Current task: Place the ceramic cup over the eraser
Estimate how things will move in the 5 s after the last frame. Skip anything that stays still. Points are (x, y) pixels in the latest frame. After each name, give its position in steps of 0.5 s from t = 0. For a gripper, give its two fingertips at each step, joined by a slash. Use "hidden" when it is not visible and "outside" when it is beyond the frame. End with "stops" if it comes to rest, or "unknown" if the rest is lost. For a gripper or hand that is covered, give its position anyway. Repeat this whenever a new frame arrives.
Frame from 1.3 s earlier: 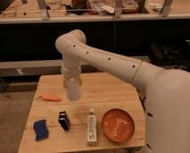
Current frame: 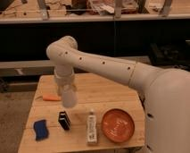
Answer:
white ceramic cup: (69, 97) (68, 99) (67, 95) (66, 98) (64, 103) (62, 108) (61, 111) (60, 115) (60, 117) (60, 118) (60, 119)
robot's right gripper: (65, 94)/(63, 94) (64, 96)/(63, 97) (64, 92)/(63, 92) (63, 95)/(61, 95) (61, 99)/(59, 100) (59, 104)/(57, 105) (58, 108)/(56, 109) (56, 111)/(54, 113) (56, 114)/(55, 115) (56, 115)/(55, 116) (56, 116)/(55, 117)

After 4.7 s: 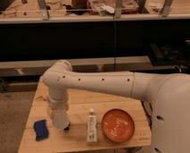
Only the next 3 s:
white ceramic cup: (60, 119) (61, 120) (61, 120) (61, 120) (59, 121) (58, 122) (59, 121)
robot's right gripper: (56, 115)/(55, 116) (56, 116)/(55, 117) (57, 116)/(53, 119) (61, 115)/(50, 121) (63, 114)/(48, 122) stops

